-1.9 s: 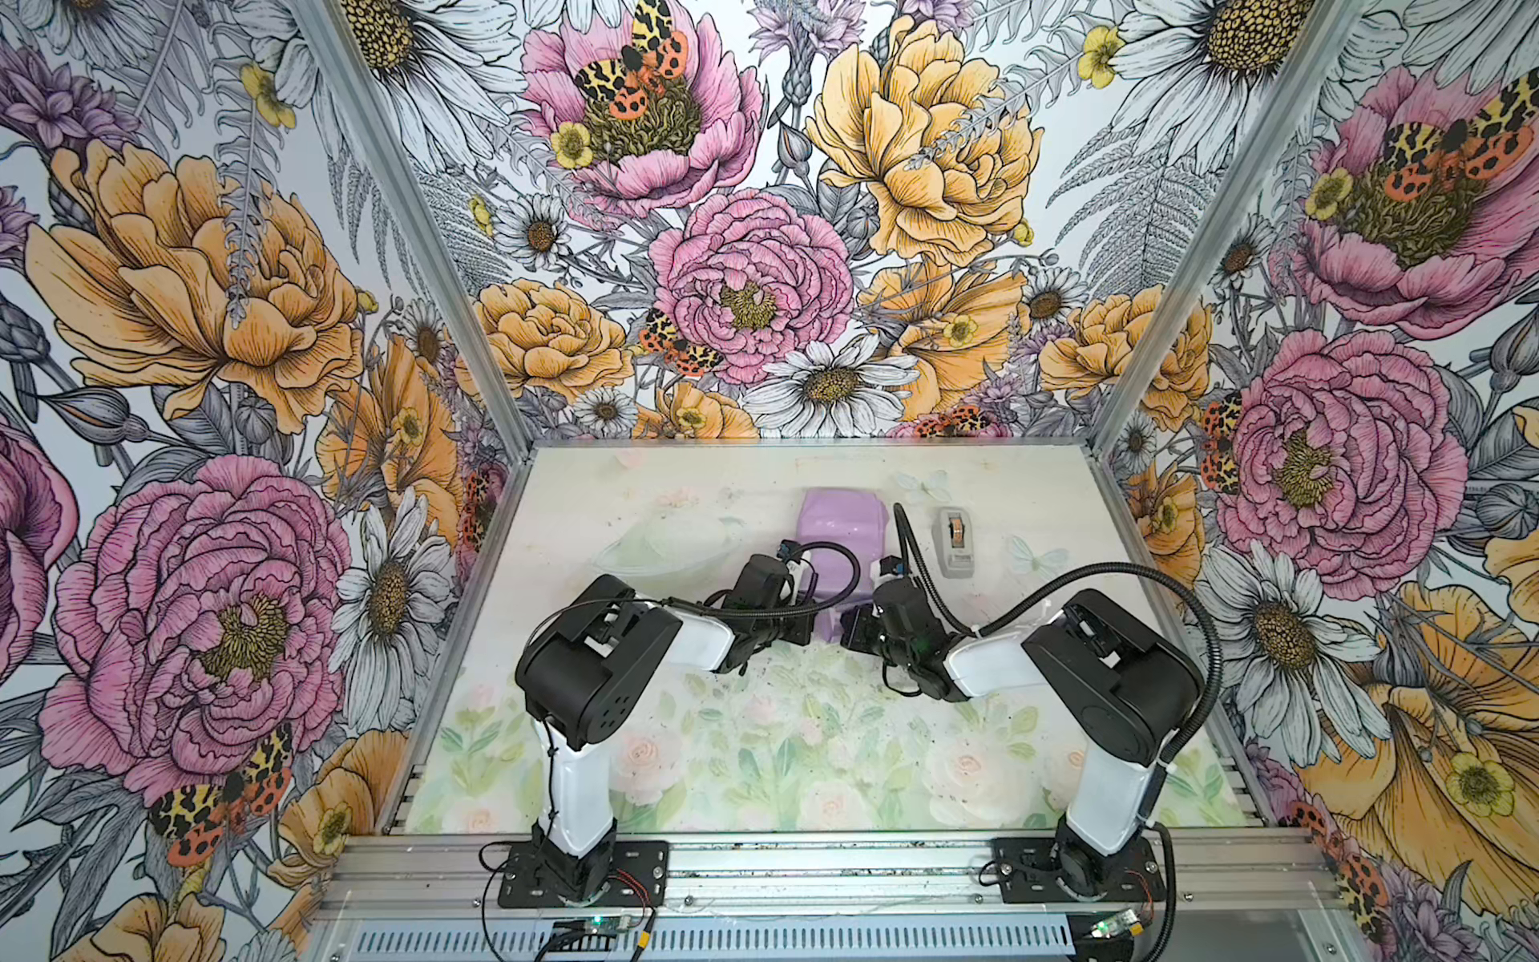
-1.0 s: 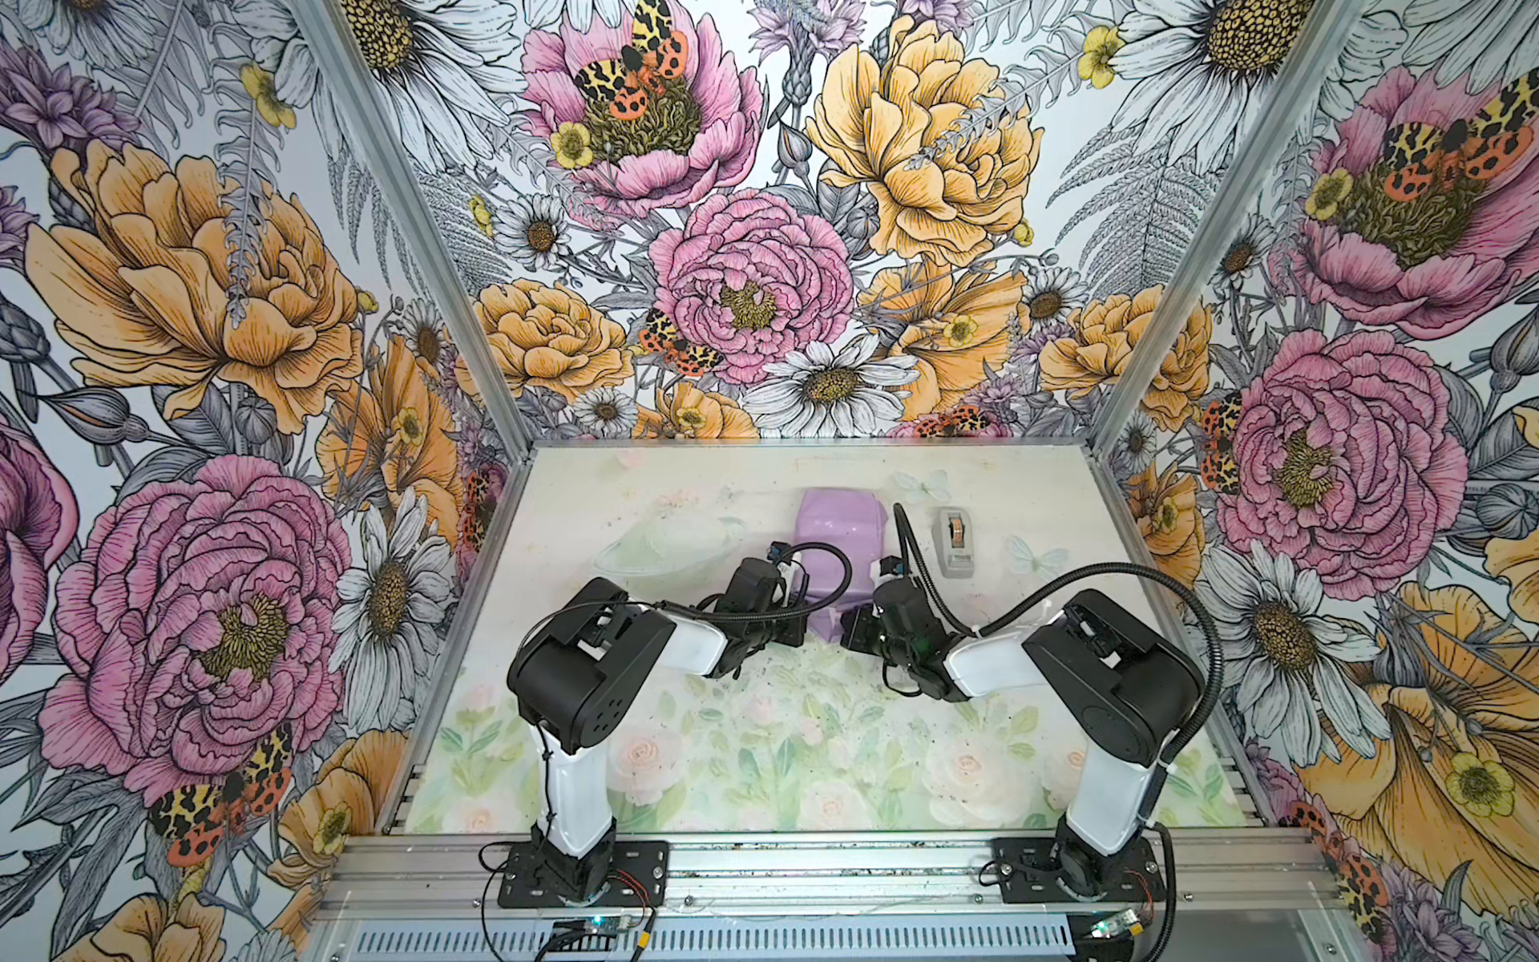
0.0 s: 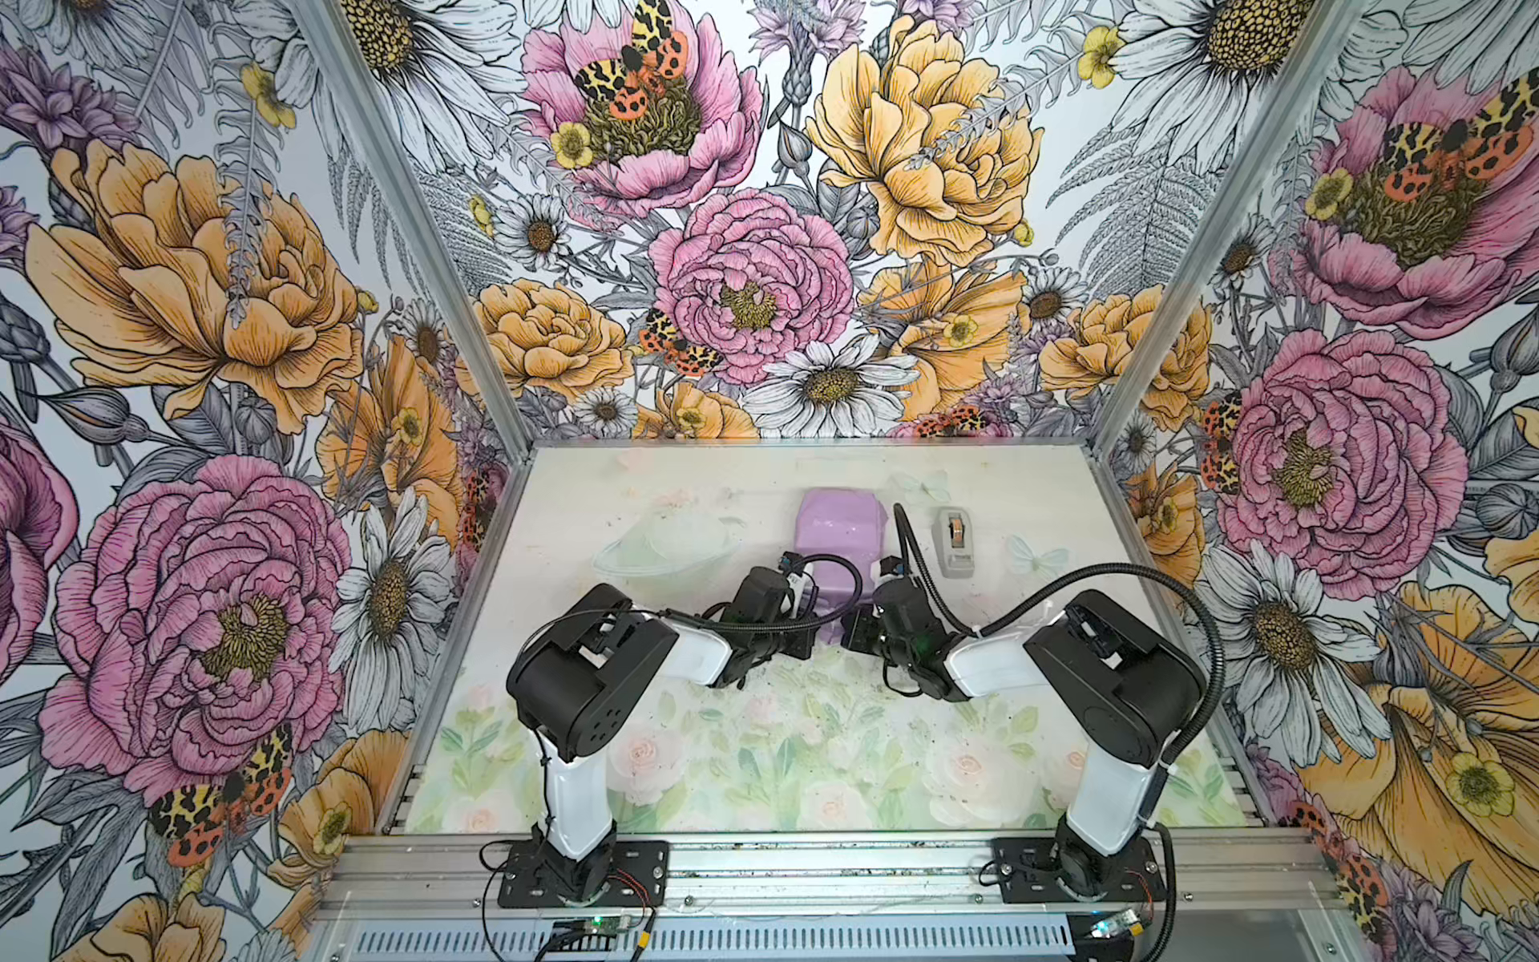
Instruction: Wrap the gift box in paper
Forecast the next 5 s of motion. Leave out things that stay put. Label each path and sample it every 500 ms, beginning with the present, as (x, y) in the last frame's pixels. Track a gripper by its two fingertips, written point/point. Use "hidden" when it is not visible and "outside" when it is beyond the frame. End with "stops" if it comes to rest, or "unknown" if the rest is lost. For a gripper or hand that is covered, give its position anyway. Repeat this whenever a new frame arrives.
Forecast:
robot's left gripper: (816, 622)/(819, 623) (817, 624)/(821, 625) (817, 629)/(821, 630) (817, 628)/(821, 630) (817, 628)/(821, 630) (817, 628)/(821, 630) (817, 628)/(823, 630) (822, 613)/(835, 626) (830, 651)/(834, 678) (829, 631)/(833, 647) (826, 636)/(826, 636)
robot's right gripper: (843, 619)/(845, 620) (844, 620)/(845, 620) (838, 620)/(848, 622) (867, 610)/(871, 611) (853, 627)/(853, 627) (840, 638)/(840, 638) (835, 646)/(838, 647) (870, 593)/(889, 599) (885, 600)/(904, 607) (891, 604)/(909, 611) (901, 604)/(920, 610)

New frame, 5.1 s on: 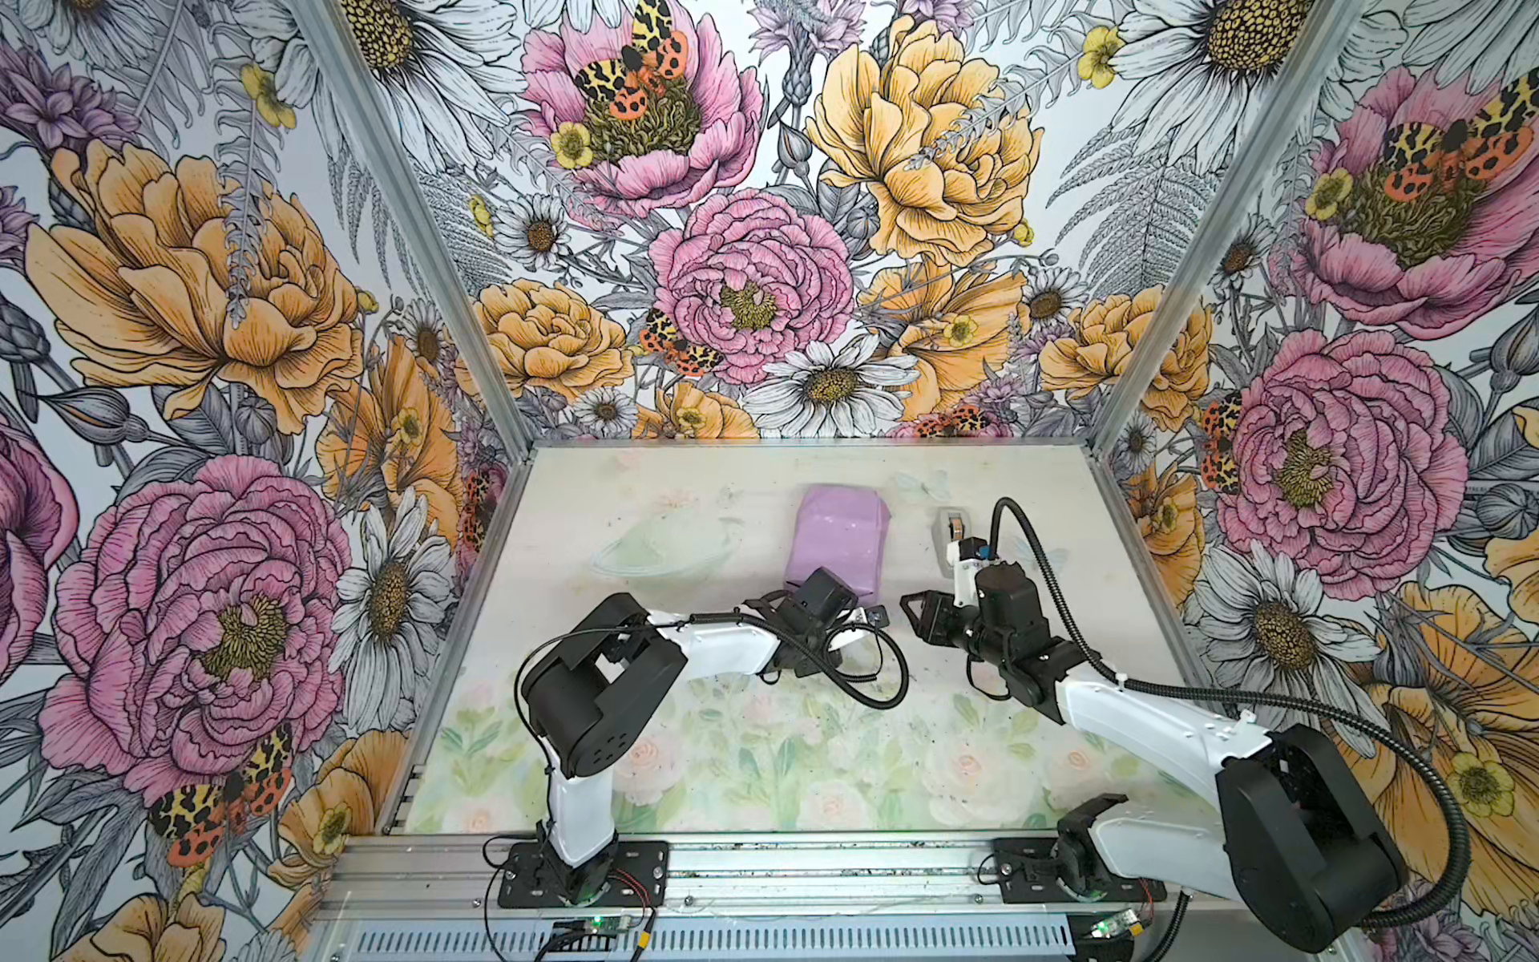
robot's left gripper: (824, 635)/(824, 635) (829, 620)/(829, 620) (832, 609)/(832, 609) (835, 609)/(836, 609) (837, 610)/(839, 614) (836, 592)/(848, 622) (811, 559)/(827, 618) (812, 559)/(818, 617) (820, 550)/(828, 604) (820, 549)/(831, 595) (824, 547)/(839, 591)
robot's right gripper: (902, 600)/(922, 604) (889, 591)/(915, 592) (865, 636)/(876, 640) (850, 628)/(855, 631) (850, 619)/(853, 621) (852, 617)/(854, 619) (852, 617)/(853, 618) (852, 617)/(853, 618) (852, 617)/(853, 618) (863, 599)/(876, 609) (889, 546)/(909, 558)

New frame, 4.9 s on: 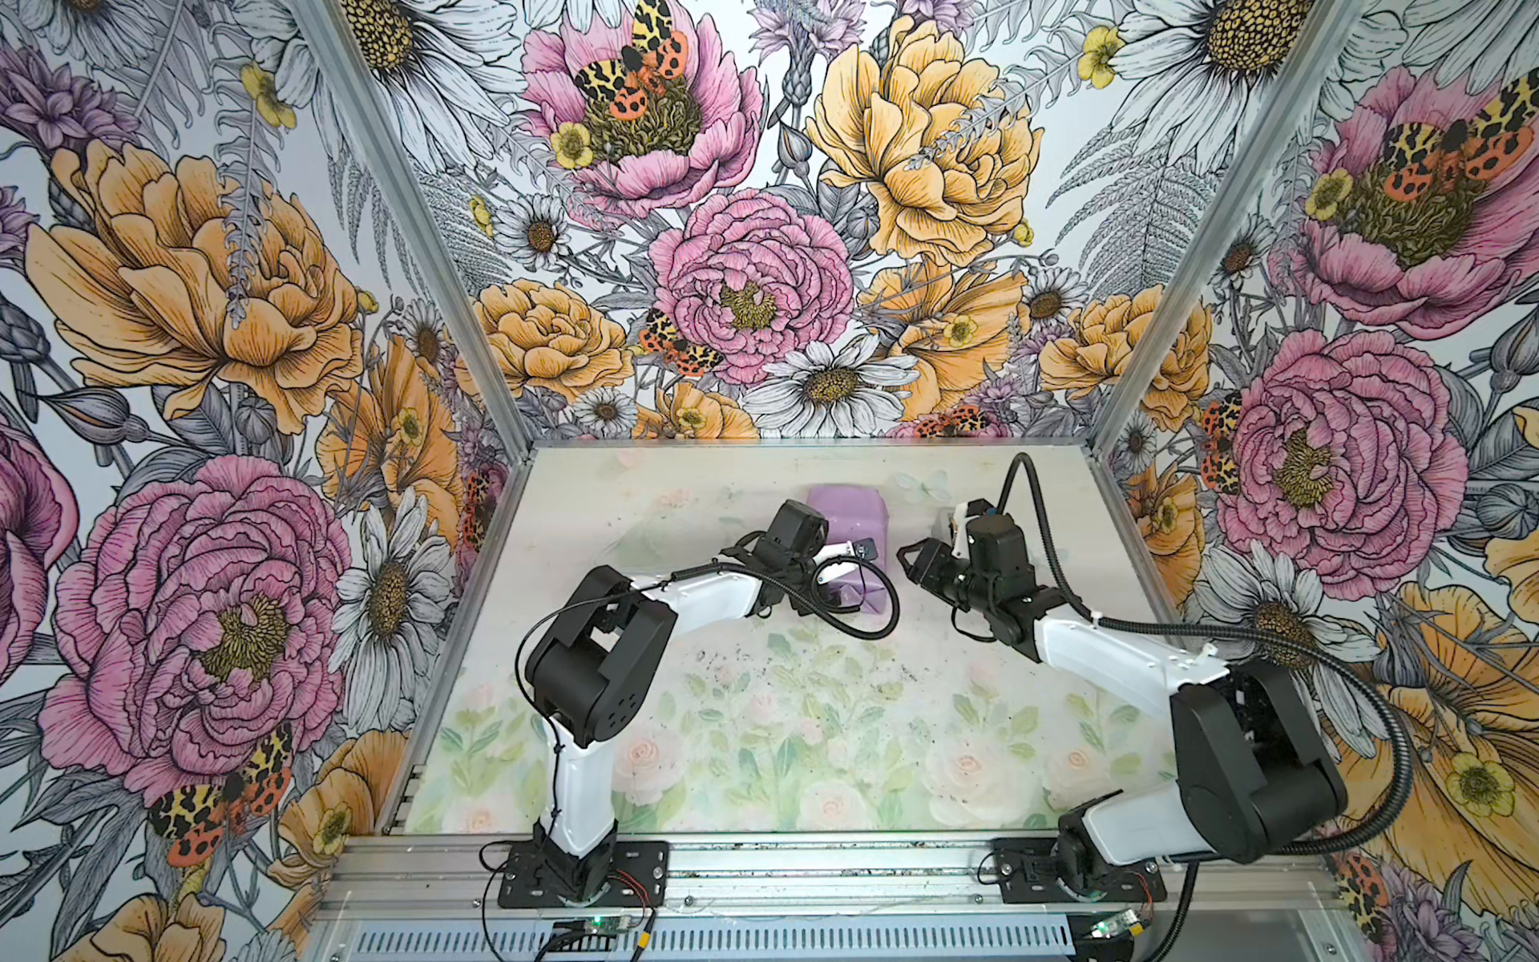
robot's left gripper: (823, 547)/(836, 592) (826, 545)/(848, 586) (826, 542)/(855, 576) (827, 540)/(858, 573) (828, 540)/(858, 572) (829, 539)/(862, 574) (823, 548)/(854, 595) (820, 541)/(843, 593) (823, 539)/(845, 590) stops
robot's right gripper: (900, 553)/(920, 566) (872, 549)/(890, 558) (910, 531)/(925, 538) (880, 605)/(884, 608) (873, 596)/(876, 598) (866, 584)/(868, 586) (867, 585)/(869, 586) (868, 585)/(869, 586) (868, 585)/(869, 586) (869, 583)/(872, 584) (931, 565)/(937, 570)

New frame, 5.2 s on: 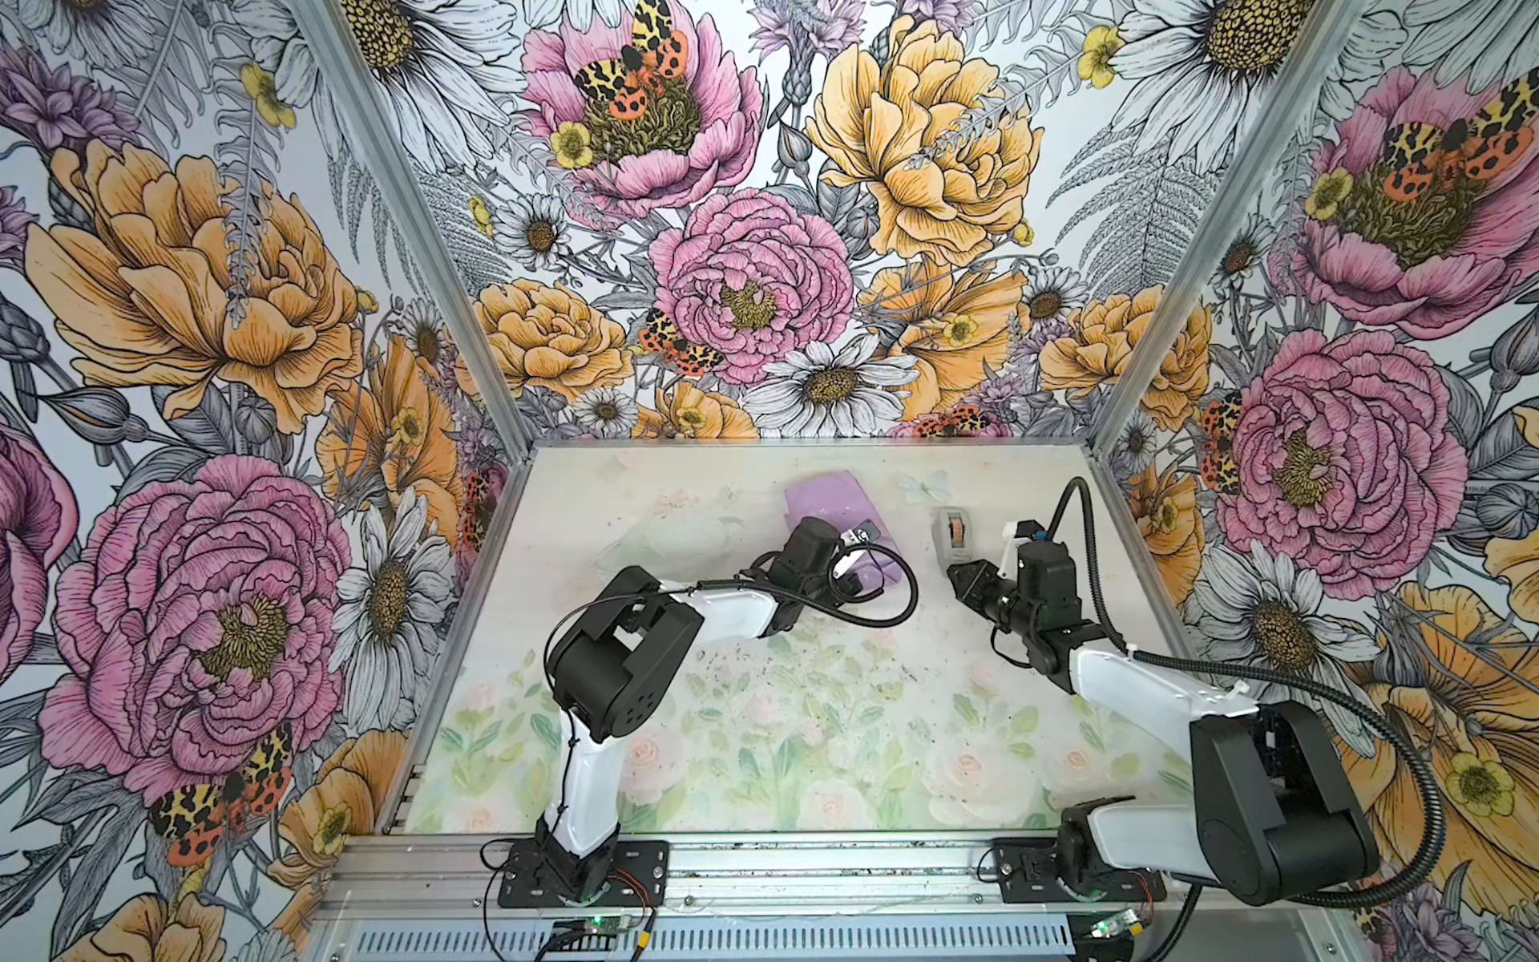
robot's right gripper: (950, 569)/(957, 574) (980, 537)/(989, 544) (963, 540)/(970, 547) (957, 543)/(965, 549) (952, 541)/(957, 546) (950, 538)/(956, 545) (952, 540)/(955, 545) (951, 541)/(953, 543) (957, 540)/(957, 540) (963, 555)/(963, 555) (962, 580)/(963, 581)

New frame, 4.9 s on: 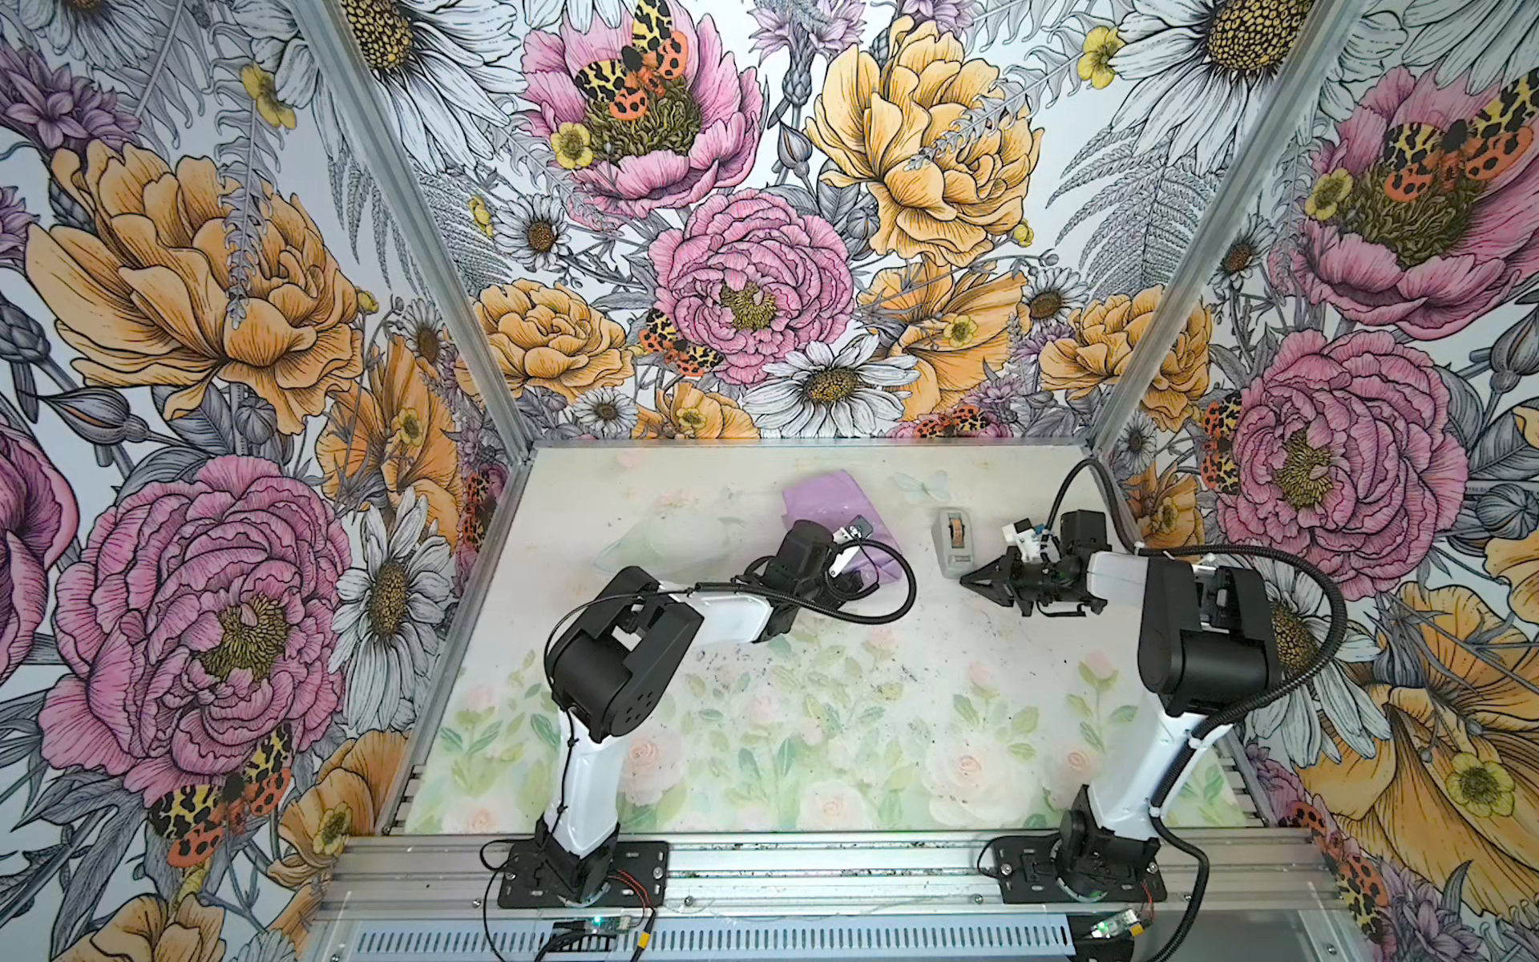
robot's right gripper: (962, 581)/(962, 581) (966, 576)/(966, 577) (953, 572)/(953, 572) (971, 560)/(971, 560) (939, 571)/(939, 571) (878, 555)/(878, 555) (868, 552)/(868, 552) (864, 546)/(864, 546) (859, 549)/(867, 545) (858, 550)/(879, 540) (880, 528)/(889, 525)

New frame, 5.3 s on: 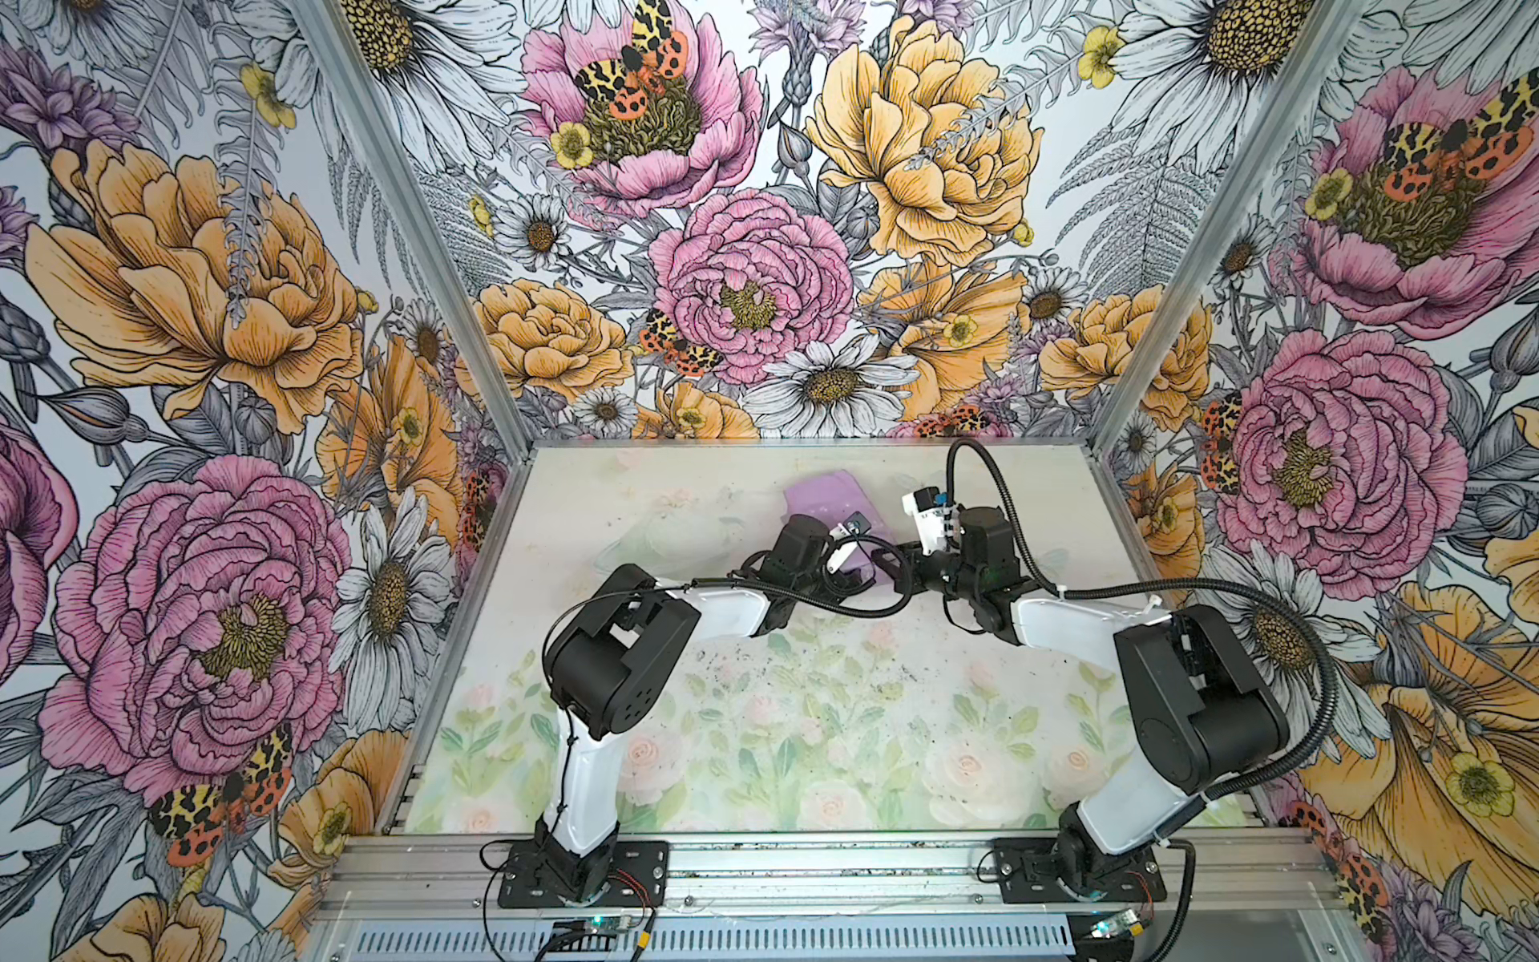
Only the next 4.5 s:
robot's left gripper: (823, 536)/(855, 572) (823, 536)/(855, 572) (823, 535)/(855, 571) (823, 534)/(855, 570) (823, 534)/(855, 570) (823, 534)/(855, 570) (821, 533)/(853, 569) (809, 536)/(846, 575) (750, 520)/(797, 546) (727, 533)/(773, 553)
robot's right gripper: (873, 554)/(873, 553) (867, 570)/(868, 570) (867, 568)/(867, 568) (877, 574)/(881, 573) (876, 559)/(876, 559) (871, 562)/(871, 562) (879, 560)/(889, 560) (938, 571)/(955, 575) (978, 540)/(992, 548) (954, 537)/(966, 544)

